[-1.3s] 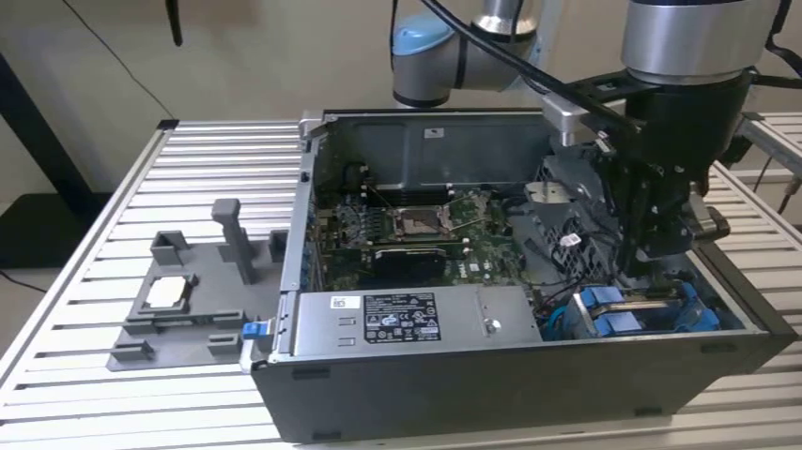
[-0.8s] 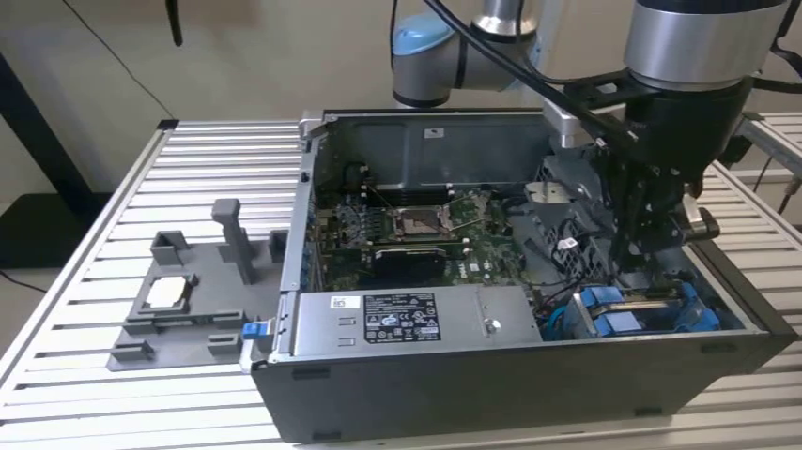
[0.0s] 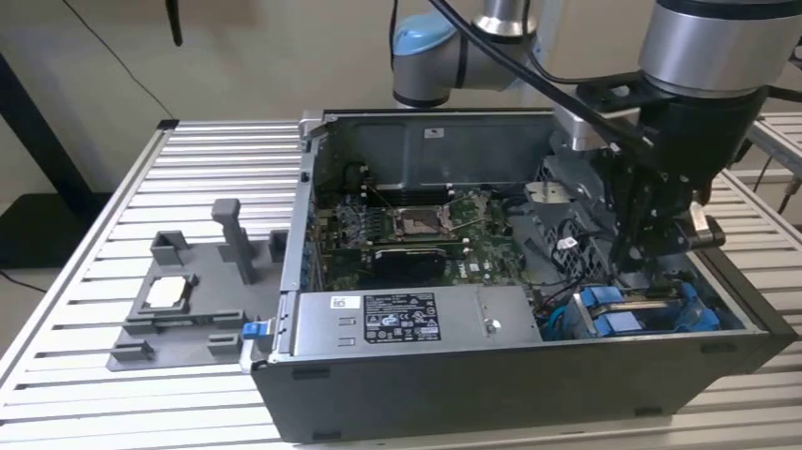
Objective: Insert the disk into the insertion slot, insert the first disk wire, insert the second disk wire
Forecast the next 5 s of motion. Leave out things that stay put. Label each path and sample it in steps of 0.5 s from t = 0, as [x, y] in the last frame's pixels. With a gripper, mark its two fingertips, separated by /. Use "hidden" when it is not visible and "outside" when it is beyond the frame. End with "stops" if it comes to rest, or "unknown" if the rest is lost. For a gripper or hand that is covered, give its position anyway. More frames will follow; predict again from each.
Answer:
gripper: [621, 262]/[624, 266] [622, 264]/[625, 268] [625, 266]/[628, 270] [629, 268]/[632, 273] [634, 269]/[637, 274] [635, 270]/[638, 275] [637, 270]/[640, 275] [637, 271]/[640, 276] [635, 274]/[638, 279] stops

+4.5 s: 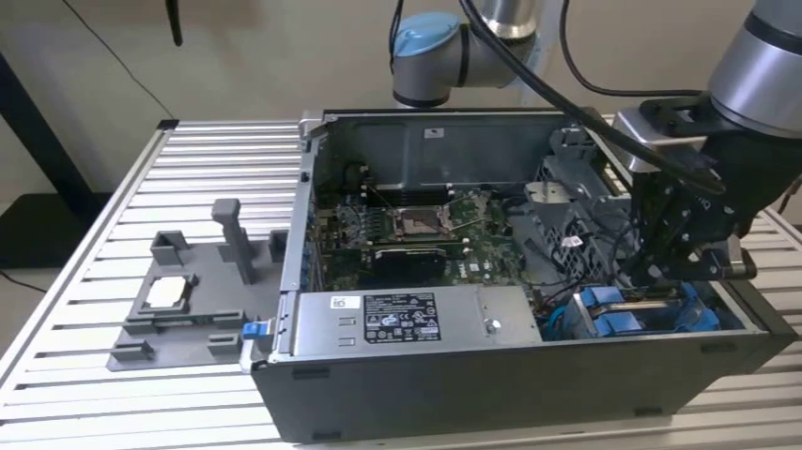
gripper: [635, 276]/[638, 281] [634, 278]/[637, 283] [632, 279]/[635, 283] [632, 279]/[635, 284] [632, 280]/[635, 285] [631, 282]/[634, 287] [630, 284]/[633, 289] [629, 282]/[633, 290] [633, 273]/[639, 286] [638, 266]/[645, 278] [643, 259]/[650, 271]

